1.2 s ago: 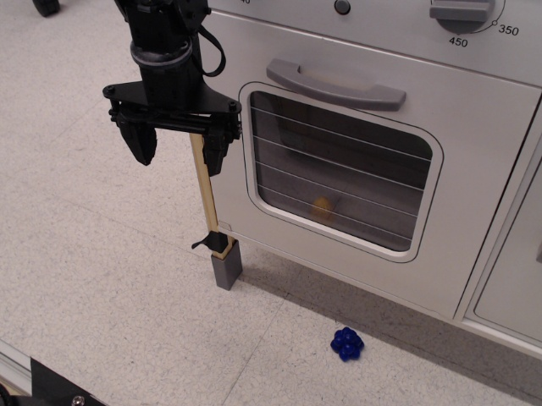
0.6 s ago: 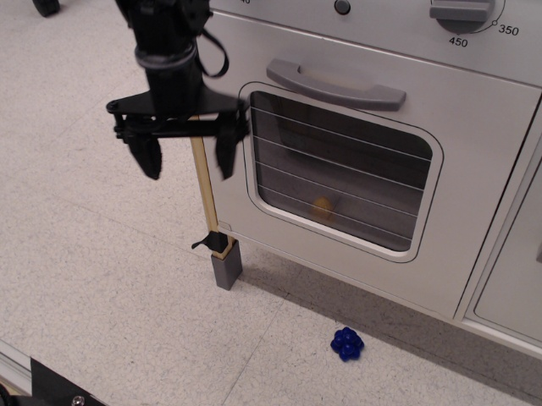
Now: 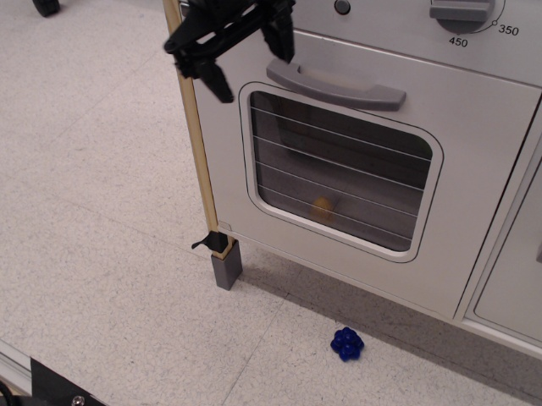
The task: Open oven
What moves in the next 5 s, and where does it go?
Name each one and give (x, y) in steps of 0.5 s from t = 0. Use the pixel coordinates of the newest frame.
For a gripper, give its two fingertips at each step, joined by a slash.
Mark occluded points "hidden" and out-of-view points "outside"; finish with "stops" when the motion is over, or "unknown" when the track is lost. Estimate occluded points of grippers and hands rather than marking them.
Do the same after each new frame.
white oven door with window: (347, 162) (347, 162) (344, 169) (333, 185) (315, 206) (321, 200) (319, 203) (297, 219) (231, 239) (139, 249) (129, 243)
black robot gripper: (228, 102)/(287, 62) (260, 121)/(307, 77) (272, 134)/(316, 87) (249, 151)/(296, 101) (194, 155)/(254, 114) (238, 110)/(296, 66) (300, 140)/(362, 95) (274, 183)/(346, 141) (176, 193)/(254, 162) (66, 185)/(146, 170) (68, 148)/(149, 134)

